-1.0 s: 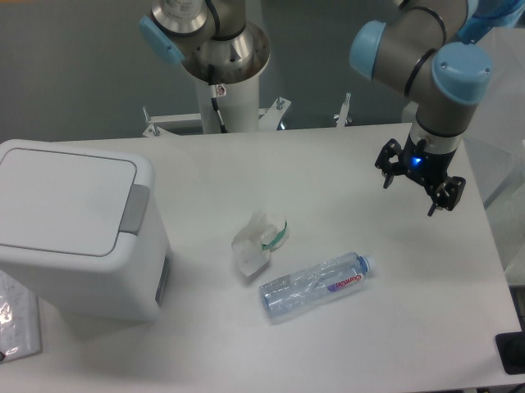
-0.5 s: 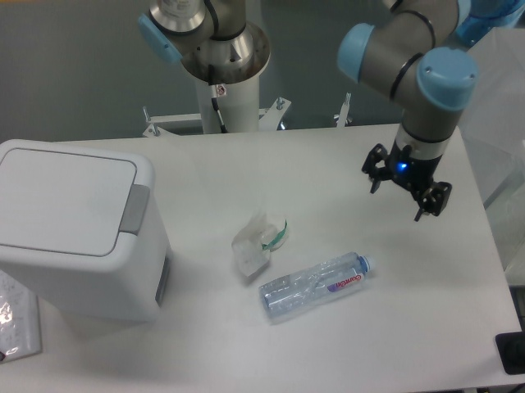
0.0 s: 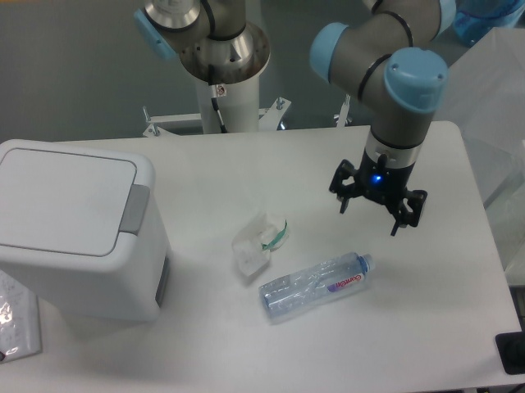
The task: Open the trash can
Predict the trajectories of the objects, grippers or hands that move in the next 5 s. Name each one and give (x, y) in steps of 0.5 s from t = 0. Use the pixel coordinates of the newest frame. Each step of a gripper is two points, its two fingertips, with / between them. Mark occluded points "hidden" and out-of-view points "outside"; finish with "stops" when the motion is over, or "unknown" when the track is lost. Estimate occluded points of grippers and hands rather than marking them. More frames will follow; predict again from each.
white trash can lid: (62, 201) (62, 201) (62, 201) (62, 201) (62, 201) (62, 201) (62, 201) (62, 201) (60, 200) (19, 169) (6, 173)
gripper: (383, 247)/(336, 227) (373, 264)/(319, 247) (320, 270)/(260, 257) (249, 263)/(183, 246) (215, 259)/(149, 242) (198, 250)/(135, 230) (201, 252)/(141, 235) (201, 253)/(141, 236) (191, 252)/(131, 234) (192, 257)/(133, 239) (193, 257)/(132, 239)

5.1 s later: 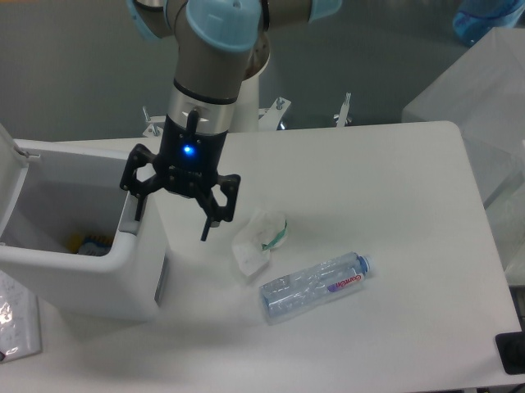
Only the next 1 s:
gripper: (193, 257)/(133, 238) (275, 279)/(214, 266) (394, 271)/(339, 261)

